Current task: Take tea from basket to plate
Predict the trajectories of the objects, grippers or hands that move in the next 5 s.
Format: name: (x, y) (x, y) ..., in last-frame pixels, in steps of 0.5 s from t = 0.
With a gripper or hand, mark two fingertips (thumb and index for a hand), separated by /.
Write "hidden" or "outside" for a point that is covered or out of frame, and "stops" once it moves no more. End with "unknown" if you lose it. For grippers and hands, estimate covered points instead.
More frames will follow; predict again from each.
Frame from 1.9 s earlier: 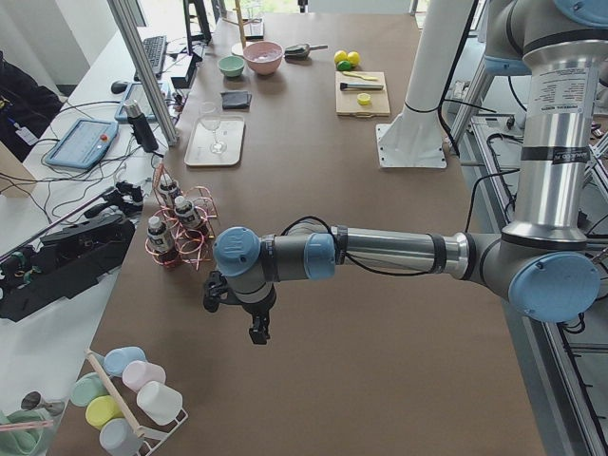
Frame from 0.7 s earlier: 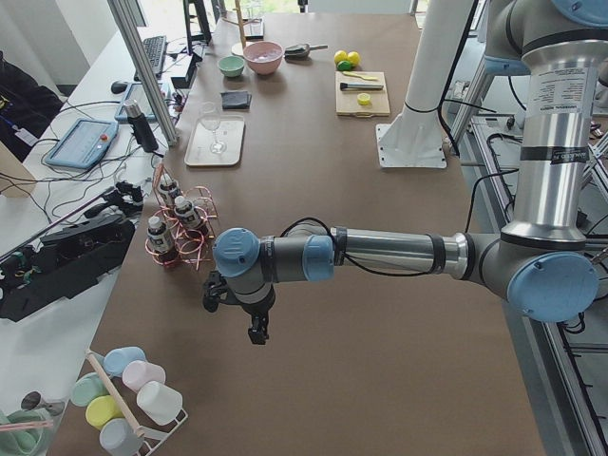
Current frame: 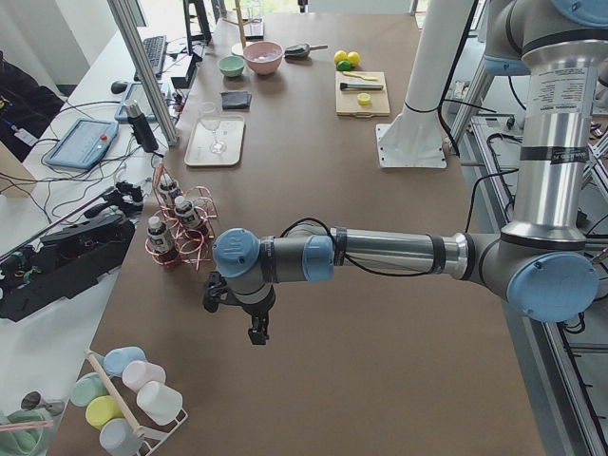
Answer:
robot's left gripper: (265, 337)/(270, 302) (264, 337)/(270, 302) (263, 336)/(268, 301) (262, 335)/(268, 300) (257, 330)/(264, 296) (212, 296)/(233, 268) (168, 241)/(201, 226) (132, 211)/(171, 205) (131, 178)/(167, 177) (150, 155)/(182, 156) (146, 165)/(178, 165)

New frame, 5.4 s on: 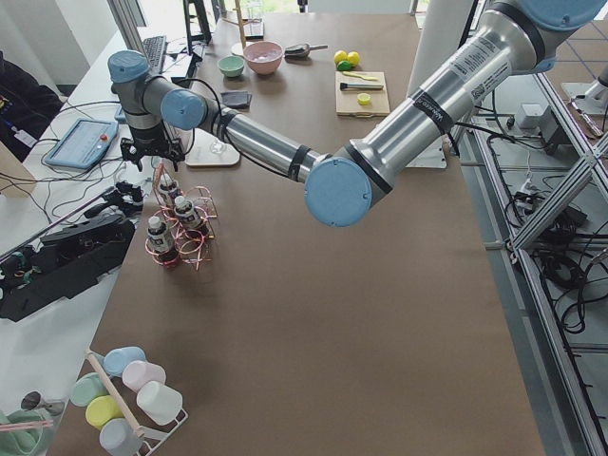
copper wire basket: (182, 224) (185, 222) (187, 220) (191, 217) (224, 200) (257, 181) (284, 153) (295, 138) (295, 133) (295, 129) (302, 130)
tea bottle with white cap: (173, 197) (173, 195) (173, 193) (174, 191) (201, 177) (230, 161) (262, 134) (277, 118) (279, 113) (281, 107) (289, 109)
tea bottle with white cap: (162, 242) (165, 241) (168, 240) (172, 238) (208, 223) (243, 206) (269, 175) (280, 157) (281, 149) (281, 142) (288, 142)
tea bottle with white cap: (191, 219) (194, 217) (196, 214) (200, 211) (233, 192) (265, 172) (291, 147) (303, 134) (304, 130) (305, 127) (312, 127)
person's hand: outside outside outside outside outside (31, 119)/(35, 129) (13, 100)/(11, 108) outside outside outside outside
robot's left gripper: (143, 171)/(175, 171) (147, 178)/(172, 178) (158, 181)/(166, 181) (157, 172)/(166, 172) (197, 150)/(206, 148) (223, 132)/(231, 131) (257, 108)/(264, 108) (277, 90)/(284, 89) (288, 88)/(295, 88) (296, 83)/(302, 82) (300, 87)/(307, 87)
robot's right gripper: (305, 19)/(309, 12) (305, 19)/(309, 12) (307, 20)/(311, 13) (307, 19)/(311, 12) (307, 19)/(310, 12) (306, 19)/(310, 12) (307, 20)/(311, 13) (306, 20)/(310, 13) (301, 22)/(304, 14) (290, 31)/(294, 23) (290, 44)/(295, 36)

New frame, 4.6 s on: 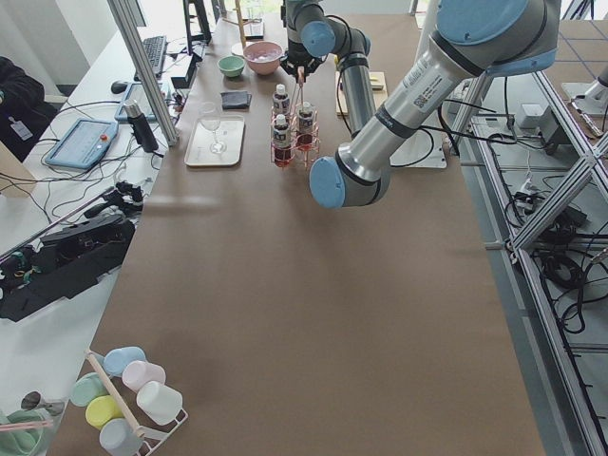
copper wire basket: (295, 128) (303, 130) (311, 132) stops
tea bottle with white cap: (281, 106) (290, 110) (300, 113) (306, 116) (306, 116) (306, 117) (306, 117) (306, 117) (306, 117) (307, 114) (303, 105)
tea bottle with white cap: (281, 141) (289, 143) (297, 145) stops
tea bottle with white cap: (305, 126) (313, 127) (321, 128) stops
robot's right gripper: (289, 32)/(293, 24) (289, 45)/(294, 38) (283, 56)/(291, 51) (289, 71)/(300, 66) (293, 89)/(305, 82) (288, 100)/(300, 92) (288, 105)/(300, 96) (292, 108)/(302, 99) (296, 110)/(306, 100) (302, 106)/(306, 101) (305, 88)/(310, 83)

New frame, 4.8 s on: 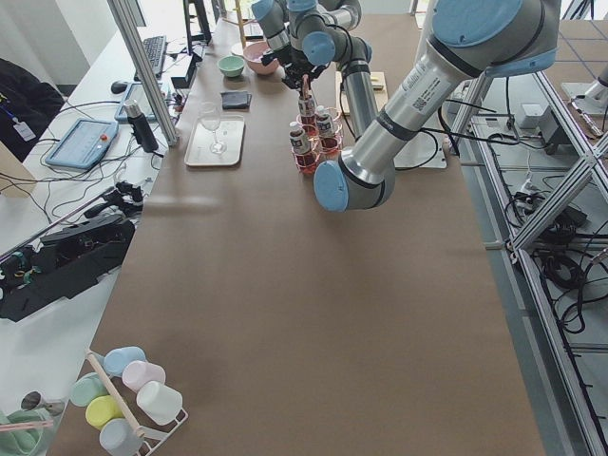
copper wire basket: (316, 134) (307, 128) (299, 123) (301, 125) (302, 128) (299, 136) (288, 151) (278, 165) (253, 191) (222, 220) (203, 224)
tea bottle with white cap: (308, 110) (293, 94) (278, 80) (262, 81) (245, 82) (233, 86) (226, 93) (220, 101) (218, 106) (217, 110) hidden
tea bottle with white cap: (302, 147) (294, 142) (287, 137) (289, 139) (291, 141) (287, 150) (277, 168) (267, 186) (238, 213) (203, 245) (180, 247)
tea bottle with white cap: (326, 130) (316, 124) (308, 118) (310, 122) (312, 126) (309, 133) (298, 146) (288, 158) (262, 184) (232, 215) (212, 219)
robot's left gripper: (301, 88)/(308, 88) (302, 86)/(309, 86) (302, 82)/(308, 82) (302, 84)/(308, 83) (306, 88)/(312, 87) (303, 86)/(309, 86) (289, 81)/(296, 81) (265, 110)/(273, 109) (234, 142)/(242, 141) (193, 174)/(202, 174) (162, 179)/(171, 181)
robot's right gripper: (306, 98)/(310, 93) (297, 69)/(301, 64) (271, 55)/(277, 51) (256, 48)/(262, 45) (244, 54)/(250, 50) (230, 71)/(234, 68) (227, 82)/(231, 78) (220, 85)/(222, 81) (218, 90)/(219, 85) stops

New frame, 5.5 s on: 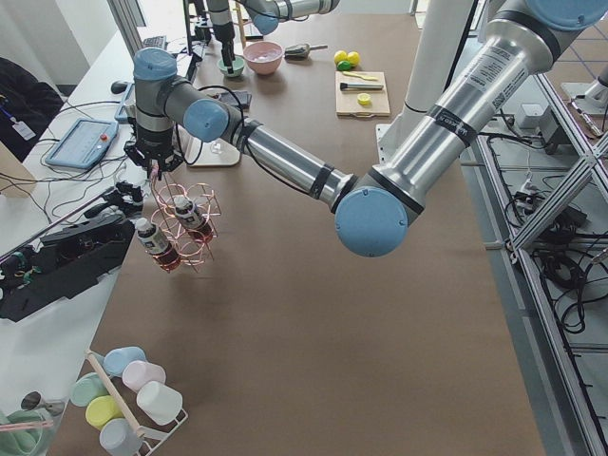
person's hand: outside (45, 118)/(47, 125) (35, 110)/(35, 117) (19, 97)/(16, 105) (7, 87)/(2, 94) (6, 84)/(2, 91) (9, 86)/(5, 93) (14, 93)/(11, 99) (12, 95)/(9, 102) (8, 95)/(5, 103) (5, 96)/(1, 104)
robot's left gripper: (150, 177)/(159, 179) (146, 181)/(155, 183) (151, 186)/(160, 188) (154, 188)/(162, 190) (157, 193)/(166, 195) (145, 186)/(178, 194) (141, 175)/(175, 180) (151, 175)/(183, 166) (176, 220)/(201, 201) (221, 283)/(234, 254) (248, 301)/(251, 269)
robot's right gripper: (234, 75)/(235, 63) (267, 62)/(269, 51) (300, 34)/(301, 24) (321, 13)/(323, 5) (326, 15)/(328, 7) (320, 13)/(322, 5) (315, 13)/(318, 5) stops

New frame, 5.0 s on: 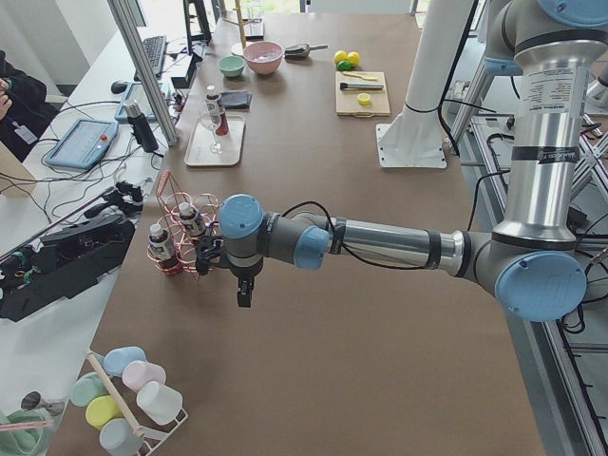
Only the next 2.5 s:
person's hand: (5, 96)/(1, 105) (5, 90)/(1, 97) (5, 84)/(1, 90) stops
robot's left gripper: (247, 301)/(250, 269) (264, 317)/(266, 283) (276, 345)/(278, 310) stops

